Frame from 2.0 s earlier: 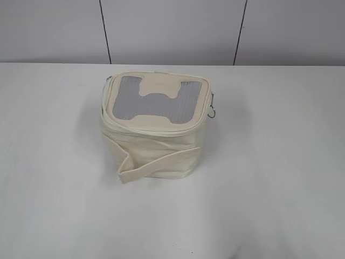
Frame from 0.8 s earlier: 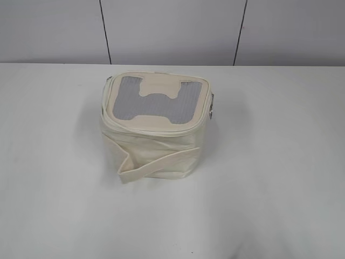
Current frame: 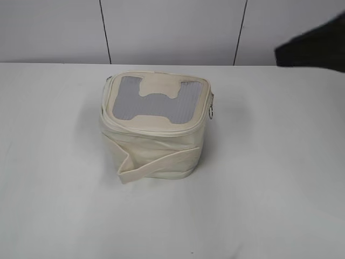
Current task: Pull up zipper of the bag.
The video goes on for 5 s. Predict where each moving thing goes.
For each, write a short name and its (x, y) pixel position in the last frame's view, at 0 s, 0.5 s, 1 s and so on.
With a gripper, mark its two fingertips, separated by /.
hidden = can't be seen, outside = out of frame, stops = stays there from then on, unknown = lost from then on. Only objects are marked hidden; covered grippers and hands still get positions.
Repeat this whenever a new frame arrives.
metal ring zipper pull: (108, 80) (108, 80) (108, 80) (106, 82) (104, 86) (104, 86) (104, 86) (104, 86) (103, 86) (97, 83) (87, 93)
robot's left gripper: outside outside outside outside outside (22, 83)/(35, 95) (76, 73)/(84, 88) (101, 78)/(107, 95) (111, 95)/(111, 96) (94, 95)/(94, 95) (78, 107)/(78, 107)
robot's right gripper: (277, 57)/(290, 49) (154, 37)/(162, 31) (134, 63)/(142, 59) (139, 77)/(144, 75) stops

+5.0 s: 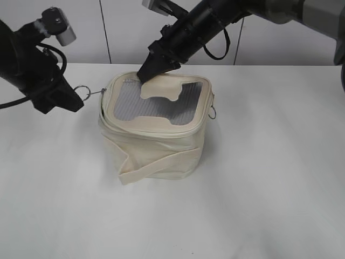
metal ring zipper pull: (87, 93) (116, 134) (144, 146) (148, 153) (151, 148) (152, 149) (152, 149) (152, 148) (152, 147) (152, 146) (154, 146)
robot's left gripper: (78, 107)/(78, 107) (103, 163)/(103, 163) (156, 156)/(156, 156) (126, 160)/(133, 175) (87, 63)/(98, 71) (170, 38)/(174, 44) (183, 69)/(187, 76) (183, 80)/(183, 80) stops
robot's right gripper: (142, 77)/(143, 77) (142, 77)/(143, 77) (142, 78)/(143, 78) (164, 57)/(175, 59) (228, 48)/(237, 54) (247, 106)/(259, 104) (238, 115)/(249, 114) (234, 107)/(245, 106) (210, 118)/(221, 113) (204, 115)/(214, 110) (207, 112)/(207, 112)

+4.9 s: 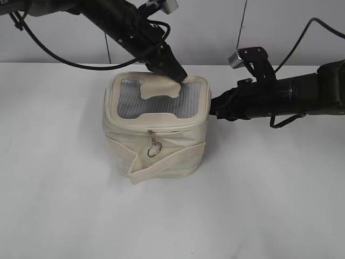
cream fabric bag: (156, 124) (157, 124) (156, 122) (157, 121) (158, 120) (163, 119) (167, 118) (168, 117) stops
metal ring zipper pull: (154, 146) (154, 145) (154, 142) (146, 139) (144, 138) (162, 138) (173, 136) (175, 133) (178, 131) (170, 132) (156, 134)
metal ring zipper pull: (211, 107) (218, 117) (208, 140) (169, 139) (158, 141) (180, 140) (192, 135) (193, 130) (195, 125) (183, 127) (163, 134)
robot's left gripper: (183, 78)/(183, 79) (182, 78)/(183, 79) (182, 76)/(183, 77) (187, 78)/(188, 79) (188, 79)/(189, 79) (188, 73)/(190, 73) (189, 71)/(190, 71) (189, 70)/(190, 70) (187, 67)/(188, 67) (188, 68)/(189, 68) (184, 68)/(194, 68)
robot's right gripper: (206, 108)/(206, 108) (222, 122)/(222, 122) (208, 143)/(209, 143) (165, 146)/(165, 146) (144, 153)/(144, 153) (187, 156)/(187, 156) (177, 139)/(177, 138) (173, 145)/(174, 145) (220, 129)/(220, 129) (147, 140)/(147, 139) (200, 138)/(218, 130)

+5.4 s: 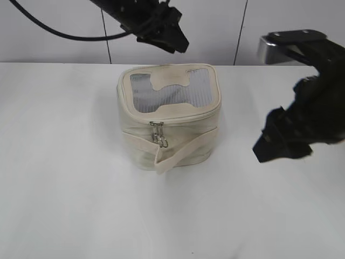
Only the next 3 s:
robot's left gripper: (178, 50)/(187, 49) (57, 42)/(70, 44) outside stops
robot's right gripper: (255, 153)/(278, 144) outside outside stops

